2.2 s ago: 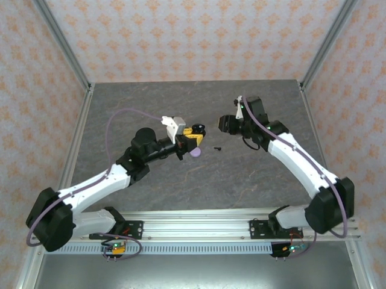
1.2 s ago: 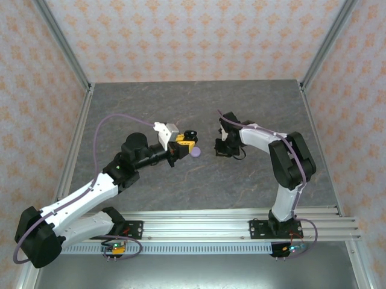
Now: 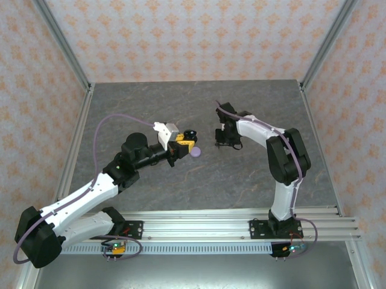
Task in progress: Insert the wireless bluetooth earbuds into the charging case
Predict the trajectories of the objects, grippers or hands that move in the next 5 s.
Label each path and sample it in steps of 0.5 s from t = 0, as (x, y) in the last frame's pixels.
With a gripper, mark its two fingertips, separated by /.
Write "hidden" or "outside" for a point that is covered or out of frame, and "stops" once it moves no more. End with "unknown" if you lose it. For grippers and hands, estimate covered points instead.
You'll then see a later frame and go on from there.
black charging case: (190, 135) (190, 135) (190, 135) (190, 135) (189, 135) (190, 135) (194, 136) (199, 135) (204, 133) stops
robot's left gripper: (190, 139)/(193, 142) (190, 139)/(193, 142) (190, 139)/(193, 142) (190, 139)/(192, 141) (190, 138)/(192, 141) (190, 138)/(193, 140) (195, 139)/(197, 140) (201, 136)/(203, 138) (206, 135)/(208, 137) stops
robot's right gripper: (220, 144)/(225, 144) (212, 140)/(220, 140) (214, 142)/(221, 142) (215, 144)/(220, 144) (215, 144)/(219, 144) (219, 143)/(222, 143) (216, 131)/(218, 132) (212, 123)/(214, 123) (204, 124)/(207, 124) (203, 126)/(206, 126) (203, 128)/(206, 127)

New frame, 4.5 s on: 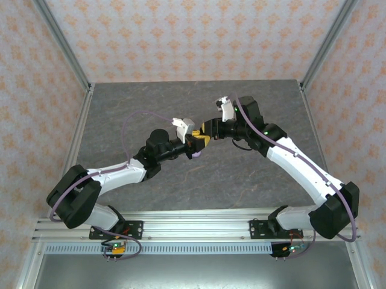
black charging case: (204, 133) (204, 133) (204, 133) (203, 134) (201, 138) (200, 145) (201, 148) (201, 147) (201, 145) (200, 144) hidden
black earbud: hidden hidden hidden hidden (201, 141) (201, 147) (202, 150) (202, 148) (203, 148) hidden hidden
robot's left gripper: (206, 135)/(208, 137) (207, 135)/(209, 137) (207, 135)/(209, 137) (207, 136)/(209, 138) (202, 139)/(204, 141) (200, 149)/(201, 153) (200, 149)/(202, 152) (202, 148)/(203, 151) (200, 146)/(202, 148) (198, 137)/(201, 139) (192, 123)/(195, 123)
robot's right gripper: (203, 126)/(206, 126) (203, 127)/(206, 127) (202, 129)/(206, 129) (201, 131)/(208, 129) (208, 124)/(217, 123) (208, 123)/(211, 123) (202, 131)/(205, 131) (199, 136)/(202, 136) (200, 137)/(202, 137) (209, 131)/(215, 131) (238, 132)/(245, 133)

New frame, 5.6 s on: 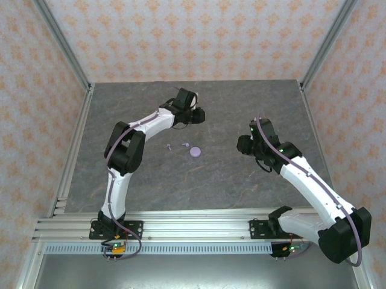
purple charging case: (195, 152) (195, 152) (195, 152) (195, 152) (195, 152) (195, 152) (195, 152) (195, 152) (195, 152) (199, 153) (203, 154)
robot's left gripper: (199, 117)/(203, 117) (201, 112)/(204, 111) (198, 111)/(203, 110) (194, 111)/(206, 109) (178, 106)/(191, 106) (166, 127)/(177, 127) (176, 145)/(183, 145) (181, 151)/(187, 151) (182, 152)/(188, 152) (187, 153)/(192, 154) (196, 160)/(201, 161)
robot's right gripper: (241, 142)/(248, 143) (240, 143)/(247, 145) (240, 143)/(247, 145) (240, 145)/(248, 146) (235, 146)/(243, 148) (219, 150)/(227, 152) (207, 150)/(212, 151) (205, 151)/(208, 151) (203, 150)/(206, 151) (204, 150)/(208, 150) (207, 147)/(210, 147)

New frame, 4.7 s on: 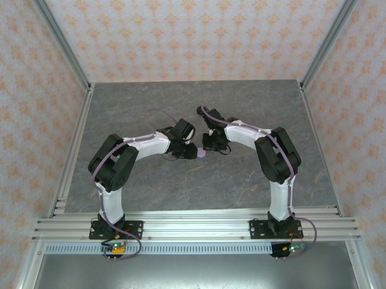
robot's left gripper: (190, 155)/(195, 156) (196, 160)/(202, 161) (192, 153)/(199, 154) (195, 147)/(198, 147) (195, 148)/(199, 148) (194, 155)/(198, 155) (186, 153)/(194, 154) (190, 156)/(198, 154) (193, 159)/(201, 157) (195, 160)/(203, 157) (201, 157)/(207, 155)
robot's right gripper: (206, 149)/(209, 149) (208, 146)/(212, 146) (215, 145)/(220, 146) (212, 157)/(215, 157) (211, 157)/(214, 158) (211, 153)/(214, 153) (215, 149)/(220, 150) (208, 150)/(213, 151) stops

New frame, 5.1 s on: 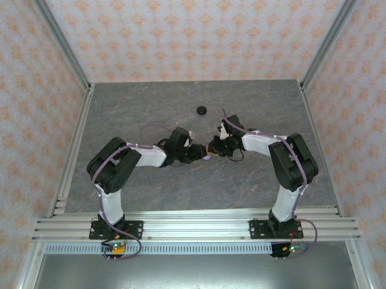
purple charging case: (206, 155) (207, 155) (199, 148) (198, 134) (204, 137) (206, 141) (206, 140) (205, 137) stops
robot's left gripper: (201, 157)/(207, 154) (206, 156)/(208, 155) (198, 148)/(200, 147) (199, 129)/(200, 130) (205, 137)/(206, 139) (206, 140)/(207, 142) (205, 140)/(207, 144) (199, 134)/(204, 141) (203, 132)/(206, 136) (204, 133)/(206, 137) (205, 137)/(206, 139)
robot's right gripper: (208, 151)/(211, 152) (210, 151)/(213, 153) (218, 139)/(224, 141) (218, 130)/(223, 128) (212, 139)/(216, 136) (209, 142)/(212, 139) (210, 143)/(211, 141) (209, 134)/(210, 133) (208, 133)/(209, 132) (208, 133)/(209, 132) (208, 137)/(210, 135)

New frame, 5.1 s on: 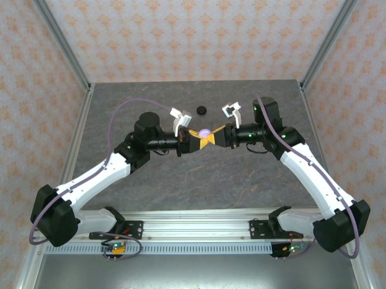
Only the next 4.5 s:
purple charging case: (204, 136) (205, 139) (206, 139) (206, 139) (205, 139) (197, 139) (192, 141) stops
robot's left gripper: (205, 138)/(206, 140) (205, 140)/(206, 143) (207, 139)/(208, 142) (208, 140)/(209, 143) (207, 141)/(208, 144) (200, 141)/(201, 145) (192, 143)/(194, 146) stops
robot's right gripper: (208, 138)/(210, 136) (212, 139)/(218, 135) (212, 140)/(219, 135) (210, 138)/(217, 133) (212, 129)/(221, 125) (216, 118)/(226, 117) (198, 124)/(205, 125) (185, 134)/(190, 134) (179, 139)/(181, 139) (181, 143)/(182, 143)

